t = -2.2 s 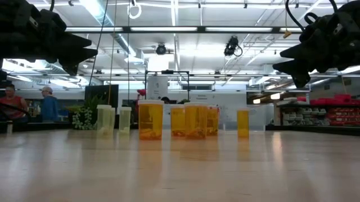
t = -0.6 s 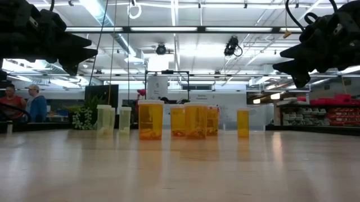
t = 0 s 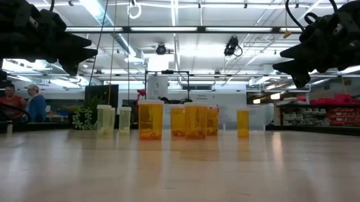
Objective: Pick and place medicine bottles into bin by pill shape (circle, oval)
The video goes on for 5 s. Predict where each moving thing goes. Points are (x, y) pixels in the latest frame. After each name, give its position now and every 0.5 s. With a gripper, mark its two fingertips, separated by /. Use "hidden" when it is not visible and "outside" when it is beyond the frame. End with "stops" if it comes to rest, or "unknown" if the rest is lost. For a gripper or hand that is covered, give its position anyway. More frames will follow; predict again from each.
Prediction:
right gripper: (280, 54)/(273, 66) (273, 47)/(268, 57) (269, 68)/(266, 76) (265, 89)/(265, 96) (261, 109)/(263, 115) (249, 118)/(253, 121) (245, 122)/(250, 125) (240, 118)/(246, 122) (230, 127)/(239, 127) (231, 124)/(239, 124) (232, 118)/(238, 119)

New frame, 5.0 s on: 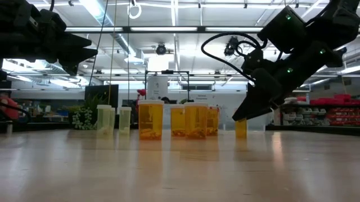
small slim orange pill bottle: (241, 123) (241, 122) (236, 116) (231, 109) (228, 99) (225, 88) (223, 95) (221, 106) (225, 115) (226, 118) (226, 118)
right gripper: (232, 118)/(238, 119) (233, 119)/(237, 119) (229, 113)/(232, 113) (224, 106)/(228, 106) (222, 96)/(225, 96) (219, 87)/(223, 87) (217, 94)/(221, 94) (215, 105)/(220, 105) (219, 114)/(224, 114) (221, 117)/(226, 117) (221, 117)/(226, 117)

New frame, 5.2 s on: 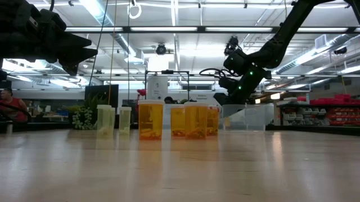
right gripper: (221, 117)/(226, 117) (221, 118)/(226, 118) (221, 119)/(226, 119) (219, 118)/(226, 118) (217, 115)/(226, 115) (213, 106)/(222, 107) (207, 91)/(214, 91) (198, 91)/(204, 92) (194, 88)/(200, 89) stops

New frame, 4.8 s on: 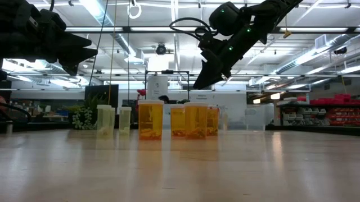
right gripper: (193, 87)/(199, 89) (193, 86)/(198, 88) (192, 86)/(198, 88) (192, 86)/(198, 88) (192, 86)/(198, 88) (192, 86)/(198, 88) (190, 84)/(196, 86) (188, 81)/(194, 84) (188, 80)/(194, 84) (190, 81)/(196, 85) (191, 81)/(197, 87)

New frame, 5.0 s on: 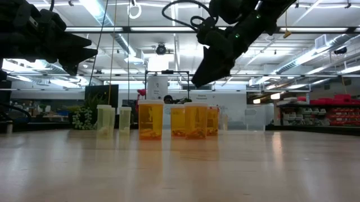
wide orange pill bottle: (210, 121) (210, 121) (210, 121) (210, 121) (210, 121) (210, 121) (206, 105) (201, 92) (196, 79) (188, 69) (174, 77)
right gripper: (191, 81)/(197, 87) (209, 92)/(214, 96) (227, 103)/(230, 106) (220, 121)/(223, 122) (209, 122)/(215, 122) (208, 121)/(211, 120) (201, 104)/(205, 105) (196, 92)/(201, 93) (190, 79)/(197, 80) (183, 69)/(190, 71) (168, 77)/(175, 78)

